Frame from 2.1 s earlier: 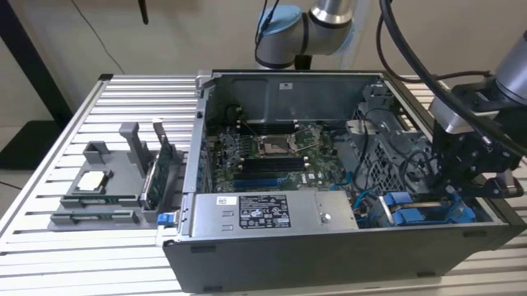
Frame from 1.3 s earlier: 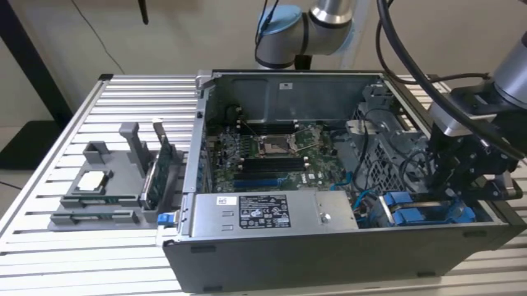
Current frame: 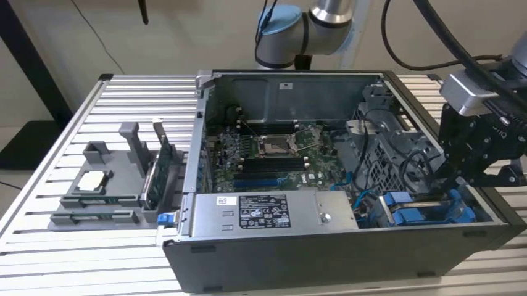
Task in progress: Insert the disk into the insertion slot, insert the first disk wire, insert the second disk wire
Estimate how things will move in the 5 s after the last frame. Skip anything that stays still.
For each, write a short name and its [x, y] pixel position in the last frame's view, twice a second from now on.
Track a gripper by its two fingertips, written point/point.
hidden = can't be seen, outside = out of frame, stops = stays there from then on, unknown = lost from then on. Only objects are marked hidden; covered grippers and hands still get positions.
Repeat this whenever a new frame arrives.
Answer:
gripper: [442, 176]/[450, 186] [445, 173]/[453, 182] [447, 170]/[454, 180] [447, 169]/[455, 179] [446, 167]/[454, 177] [444, 164]/[451, 174] [441, 161]/[448, 171] stops

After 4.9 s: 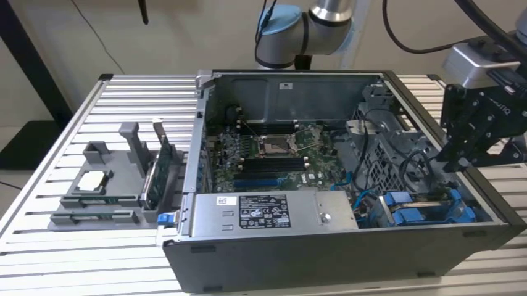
gripper: [444, 160]/[451, 169] [445, 159]/[452, 169] [445, 159]/[452, 168] [445, 159]/[453, 168] [448, 158]/[455, 168] [452, 158]/[459, 167] [455, 158]/[463, 167] [458, 158]/[466, 168] [459, 159]/[467, 168] stops

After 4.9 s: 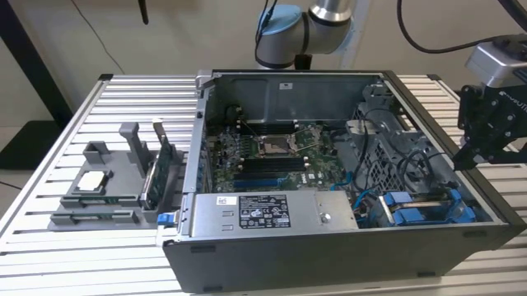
black disk wire with connector: [420, 164] [420, 164] [420, 164] [420, 163] [419, 161] [417, 159] [416, 156] [415, 154] [412, 153] [408, 153] [404, 152]
gripper: [461, 162]/[465, 166] [461, 162]/[464, 166] [461, 162]/[464, 166] [461, 162]/[463, 165] [458, 161]/[460, 165] [454, 160]/[457, 163] [453, 157]/[455, 160] [449, 154]/[452, 158] [442, 154]/[444, 157] [435, 154]/[437, 158] [429, 156]/[432, 160]

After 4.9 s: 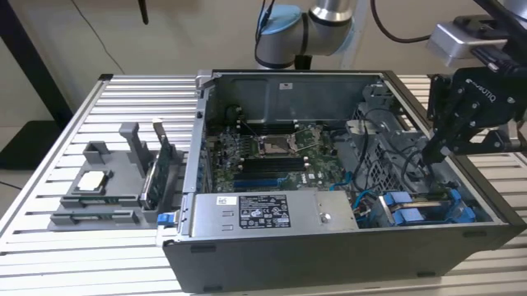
gripper: [430, 156]/[432, 159] [428, 157]/[431, 161] [428, 157]/[430, 161] [427, 159]/[430, 162] [427, 161]/[429, 165] [426, 164]/[428, 167] [426, 165]/[428, 168] [425, 165]/[428, 168] stops

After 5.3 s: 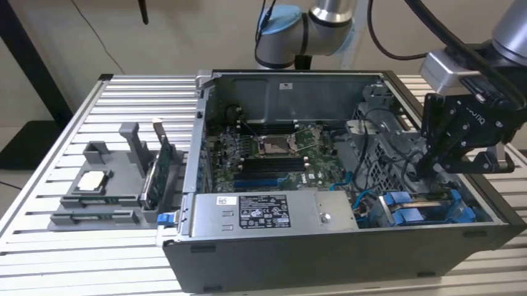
gripper: [424, 170]/[426, 174] [424, 173]/[426, 176] [424, 175]/[426, 178] [424, 176]/[426, 180] [424, 177]/[426, 181] [424, 177]/[426, 181] [424, 178]/[426, 182] [425, 180]/[428, 183] [428, 181]/[430, 185] stops

